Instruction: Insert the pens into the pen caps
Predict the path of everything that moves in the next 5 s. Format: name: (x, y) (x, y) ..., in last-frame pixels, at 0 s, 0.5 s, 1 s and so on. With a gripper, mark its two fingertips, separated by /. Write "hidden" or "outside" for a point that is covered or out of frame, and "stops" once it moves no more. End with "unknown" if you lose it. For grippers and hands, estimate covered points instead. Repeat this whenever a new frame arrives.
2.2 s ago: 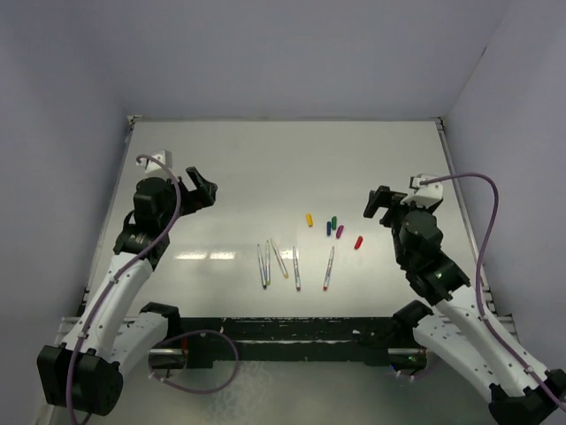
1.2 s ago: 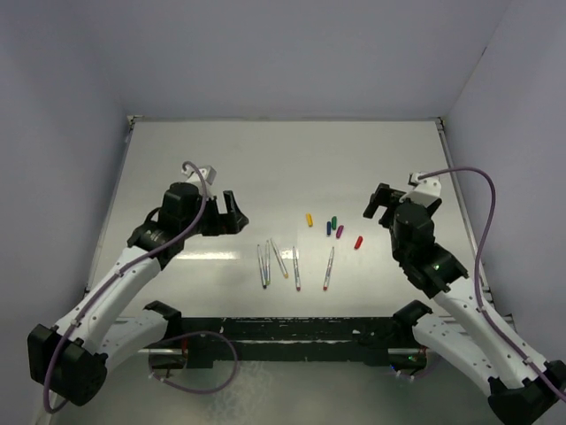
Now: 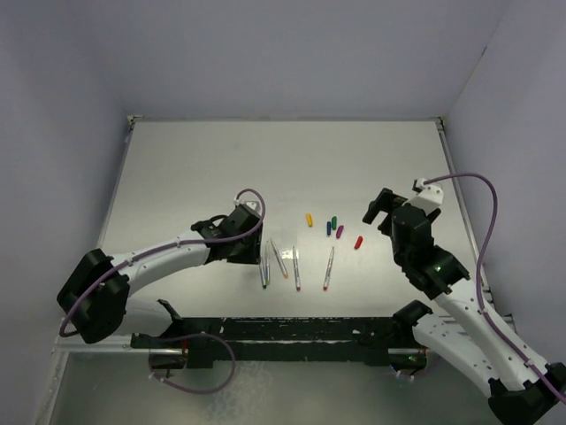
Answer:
white pen with blue tip: (261, 267) (261, 267) (261, 267) (261, 267) (251, 267) (244, 268) (245, 269) (247, 269) (249, 269) (255, 263) (267, 241)
robot's left gripper: (247, 259)/(260, 260) (250, 257)/(266, 258) (248, 259)/(264, 260) (248, 261)/(264, 263) (244, 266)/(254, 268) (243, 269)/(251, 270) (242, 273)/(250, 273) (244, 275)/(249, 275) (248, 277)/(249, 277) (251, 276)/(252, 276) (259, 252)/(261, 252)
robot's right gripper: (372, 202)/(404, 213) (372, 206)/(403, 217) (370, 208)/(401, 219) (370, 208)/(401, 219) (371, 208)/(402, 219) (373, 207)/(404, 218) (372, 208)/(403, 220) (371, 209)/(402, 220) (371, 212)/(402, 223) (368, 215)/(399, 225) (370, 221)/(379, 223)

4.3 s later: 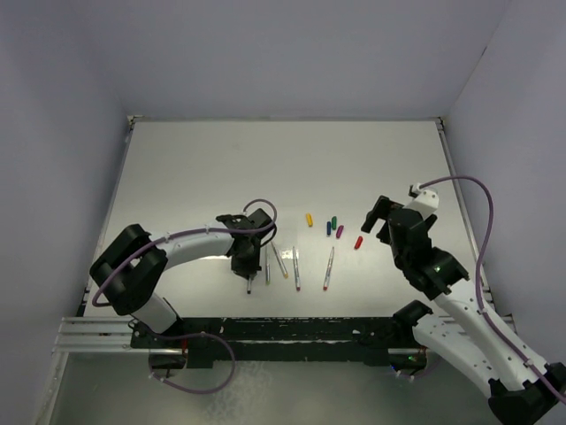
white pen with blue tip: (251, 270) (263, 249) (273, 232) (278, 235) (281, 239) (282, 241) (283, 244) stops
robot's left gripper: (251, 277)/(252, 277) (251, 266)/(252, 267) (276, 235)/(277, 236) (278, 242)/(279, 242) (284, 243)/(285, 243) (282, 248)/(283, 248) (283, 251)/(284, 251) stops
robot's right gripper: (369, 213)/(400, 224) (369, 219)/(390, 224) (358, 221)/(367, 222) (345, 221)/(352, 221) (333, 224)/(340, 224) (327, 221)/(333, 221) (325, 223)/(331, 222) (324, 224)/(331, 223) (324, 225)/(331, 225) stops

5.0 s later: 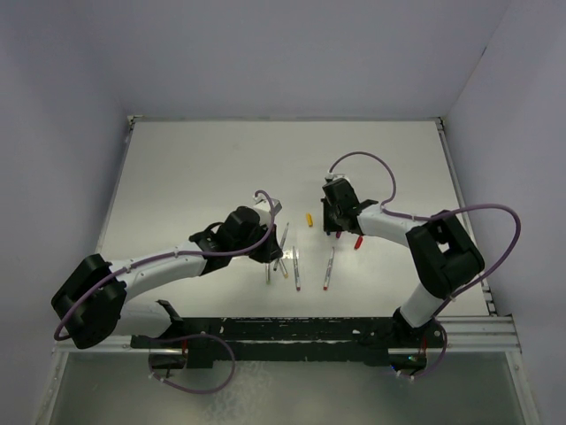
white pen with blue tip: (281, 246) (293, 230) (305, 217) (313, 211) (314, 211) (316, 211) (317, 212) (317, 211) (316, 210) (313, 210) (311, 212)
blue pen cap: (328, 229) (322, 201) (319, 176) (322, 167) (321, 169) (320, 171) (319, 174) (318, 177) (317, 182) (315, 187) (312, 190)
robot's left gripper: (281, 253)/(282, 254) (282, 249)/(283, 249) (307, 222)/(308, 223) (317, 217)/(318, 218) (318, 219)/(319, 220) (318, 219)/(319, 220) (318, 219)/(319, 220) (318, 219)/(319, 219) (317, 216)/(318, 217) (315, 214)/(316, 215) (310, 216)/(311, 217)
robot's right gripper: (327, 226)/(327, 226) (325, 215)/(325, 215) (320, 161)/(320, 161) (324, 164)/(324, 164) (325, 158)/(325, 158) (322, 164)/(322, 164) (320, 167)/(320, 167) (319, 169)/(319, 169) (317, 175)/(317, 175) (314, 182)/(314, 182) (310, 188)/(310, 188)

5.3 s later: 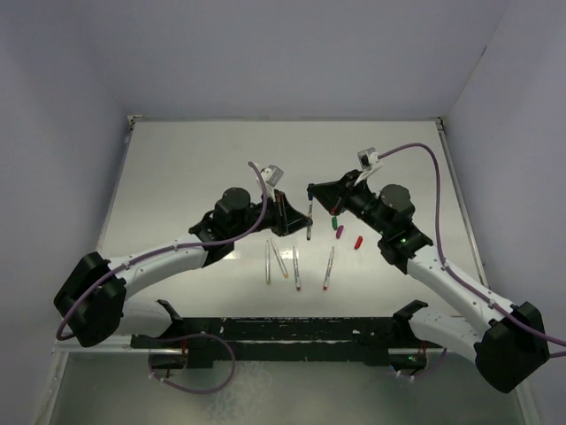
white pen with blue tip: (310, 213) (303, 213) (292, 206) (267, 213) (247, 219) (243, 219) stops
blue pen cap: (310, 192) (303, 193) (291, 184) (265, 192) (247, 200) hidden hidden hidden (242, 202) stops
robot's left gripper: (310, 217)/(311, 217) (303, 216)/(304, 216) (297, 214)/(298, 214) (270, 222)/(271, 222) (248, 223)/(249, 223) (244, 222)/(245, 222) (237, 221)/(249, 219) (247, 216)/(260, 216) (262, 253)/(277, 256) (260, 263)/(274, 266) (257, 266)/(270, 269)
robot's right gripper: (308, 190)/(308, 190) (301, 192)/(301, 192) (296, 188)/(300, 186) (299, 167)/(316, 161) (313, 187)/(331, 182) (315, 195)/(332, 192) (315, 198)/(332, 195) (322, 199)/(339, 197) (336, 203)/(354, 204) stops

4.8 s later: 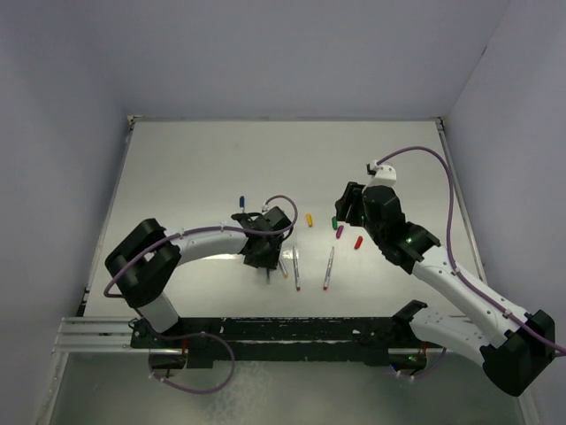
white pen with green tip: (268, 262) (264, 261) (264, 261) (266, 262) (263, 261) (259, 258) (277, 237) (283, 234) (285, 233) (283, 235) (281, 236)
robot's left gripper: (260, 266)/(272, 268) (254, 268)/(265, 271) (256, 268)/(266, 270) (264, 267)/(266, 267) (265, 268)/(265, 268) (260, 263)/(260, 263) (278, 242)/(278, 242) stops
robot's right gripper: (337, 202)/(355, 204) (336, 203)/(353, 204) (335, 203)/(352, 204) (335, 203)/(353, 204) (339, 202)/(352, 203) (338, 202)/(347, 202) (336, 215)/(343, 215) (332, 215)/(337, 214) stops

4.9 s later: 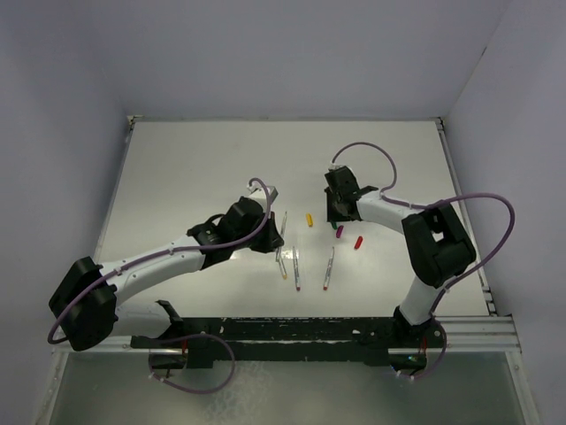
white pen with green tip: (281, 236) (280, 236) (279, 235) (278, 234) (277, 233) (276, 232) (278, 231) (301, 215) (316, 207) (320, 204) (321, 203)
green pen cap: (333, 223) (333, 223) (335, 224) (337, 225) (339, 227) (339, 227) (326, 195) (327, 171) (330, 160) (328, 161) (325, 164)
robot's left gripper: (282, 242)/(282, 242) (281, 240)/(281, 240) (280, 240)/(280, 240) (279, 239)/(279, 239) (278, 238)/(278, 238) (277, 237)/(277, 237) (279, 237)/(279, 237) (303, 220)/(303, 220) (318, 211)/(318, 211) stops
robot's right gripper: (331, 218)/(335, 217) (330, 218)/(335, 218) (333, 220)/(339, 220) (336, 222)/(342, 222) (337, 224)/(340, 224) (337, 224)/(339, 224) (324, 191)/(327, 191) (327, 160)/(329, 160) (333, 152)/(334, 152) (329, 155)/(331, 154) (326, 158)/(328, 158)

